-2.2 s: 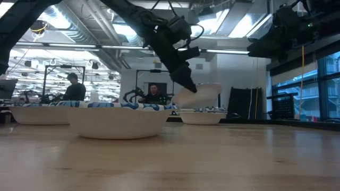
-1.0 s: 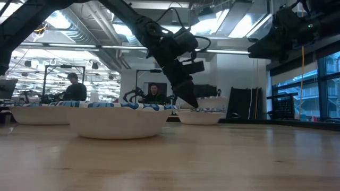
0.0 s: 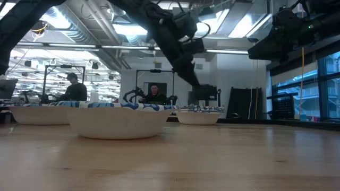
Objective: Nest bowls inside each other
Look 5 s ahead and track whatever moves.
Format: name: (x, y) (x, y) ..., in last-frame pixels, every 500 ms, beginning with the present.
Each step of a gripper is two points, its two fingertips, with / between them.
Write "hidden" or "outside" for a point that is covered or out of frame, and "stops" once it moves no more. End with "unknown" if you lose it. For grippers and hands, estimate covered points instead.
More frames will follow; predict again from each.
robot's left gripper: (198, 88)/(198, 88) (182, 72)/(181, 70) (147, 64)/(145, 61) (125, 79)/(122, 75) (125, 78)/(122, 74) (125, 73)/(122, 68) (137, 74)/(134, 70) (138, 78)/(132, 71) (123, 92)/(116, 85) (117, 100)/(108, 93) (129, 97)/(123, 91)

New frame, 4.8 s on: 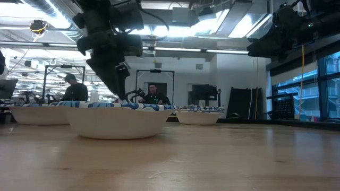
blue-patterned paper bowl: (117, 120) (117, 120) (117, 120) (117, 120) (117, 120) (115, 119) (129, 117) (174, 84) (189, 75) (197, 84) (198, 93)
robot's left gripper: (122, 100)/(115, 94) (132, 96)/(128, 91) (126, 110)/(121, 106) (123, 120)/(118, 118) (122, 119)/(119, 118) (121, 119)/(120, 118) (123, 116)/(123, 116) (163, 80)/(163, 80) (175, 60)/(175, 60) (186, 81)/(186, 81) (182, 93)/(182, 93)

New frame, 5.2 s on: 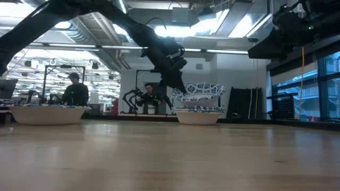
blue-patterned paper bowl: (199, 94) (198, 98) (198, 102) (198, 106) (198, 109) (198, 111) stops
robot's left gripper: (184, 92)/(184, 92) (186, 93)/(187, 93) (182, 96)/(184, 95) (182, 96)/(185, 94) (187, 90)/(191, 89) (183, 93)/(185, 91) (178, 66)/(179, 62) (142, 66)/(144, 62) (113, 71)/(115, 68) (94, 82)/(96, 79) (82, 89)/(83, 83)

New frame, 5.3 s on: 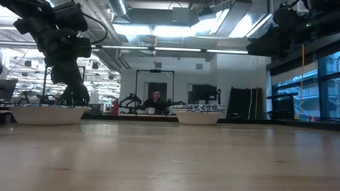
blue-patterned paper bowl: (47, 114) (47, 114) (47, 114) (47, 114) (47, 114) (47, 114) (47, 114) (47, 114) (46, 114) (48, 114) (60, 110)
robot's left gripper: (79, 90)/(80, 84) (79, 90)/(80, 83) (69, 95)/(71, 87) (70, 96)/(73, 88) (66, 100)/(68, 95) (61, 110)/(63, 109) (60, 111)/(62, 109) (64, 109)/(67, 108) (59, 110)/(61, 110) stops

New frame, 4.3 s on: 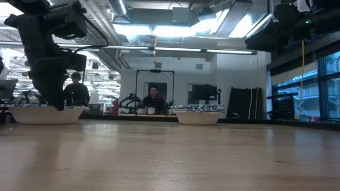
blue-patterned paper bowl: (45, 114) (52, 114) (72, 105) (109, 84) (145, 80) (174, 80) (189, 88) (194, 95) (197, 104) (199, 110) (199, 110)
robot's left gripper: (59, 110)/(60, 110) (60, 110)/(60, 110) (80, 94)/(80, 94) (116, 66)/(116, 66) (150, 65)/(150, 65) (180, 67)/(180, 67) (193, 79)/(193, 79) (199, 85)/(199, 85) (197, 86)/(199, 85) (199, 75)/(201, 73) (185, 37)/(186, 33)

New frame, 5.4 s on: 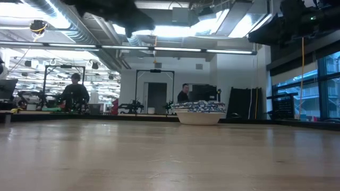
robot's left gripper: (154, 27)/(154, 23) (129, 27)/(127, 22) (125, 30)/(123, 26) (122, 42)/(121, 39) (113, 43)/(112, 39) (106, 53)/(105, 49) (104, 55)/(103, 52) stops
robot's right gripper: (248, 37)/(249, 41) (252, 28)/(252, 33) (250, 33)/(250, 37) (247, 39)/(248, 42) (247, 48)/(248, 51) (247, 51)/(247, 54) stops

